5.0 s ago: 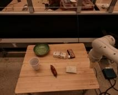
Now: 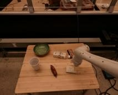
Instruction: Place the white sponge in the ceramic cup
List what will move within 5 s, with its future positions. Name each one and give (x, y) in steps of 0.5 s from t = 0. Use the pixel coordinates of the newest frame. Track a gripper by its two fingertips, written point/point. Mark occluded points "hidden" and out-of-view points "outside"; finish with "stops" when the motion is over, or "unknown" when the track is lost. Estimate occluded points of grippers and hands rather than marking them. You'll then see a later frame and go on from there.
robot's right gripper: (75, 71)/(71, 63) (74, 71)/(70, 63) (73, 71)/(69, 63) (72, 70)/(69, 64) (69, 66)/(67, 62) (68, 65)/(65, 58) (69, 67)/(64, 59) (69, 68)/(65, 60) (70, 70)/(66, 61) (70, 70)/(65, 62) (70, 70)/(67, 62)

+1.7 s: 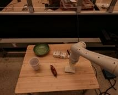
robot's right gripper: (71, 68)/(69, 63) (68, 65)/(65, 60) (69, 66)/(65, 58) (69, 67)/(64, 58) (69, 69)/(65, 61) (70, 70)/(66, 62) (70, 70)/(66, 62) (72, 71)/(68, 62) (73, 71)/(71, 63) (73, 74)/(71, 65) (72, 70)/(71, 65)

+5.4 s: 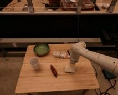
white sponge: (70, 69) (70, 69) (70, 69) (70, 69) (70, 69) (70, 69) (70, 70) (70, 70) (68, 68) (65, 64) (63, 61)
robot's right gripper: (71, 68)/(70, 64) (69, 66)/(68, 60) (73, 70)/(70, 60) (74, 72)/(71, 62) (75, 75)/(72, 65) (73, 74)/(71, 66) (72, 73)/(71, 68) (72, 71)/(71, 69) (71, 68)/(70, 66) (69, 65)/(68, 63) (65, 62)/(64, 60)

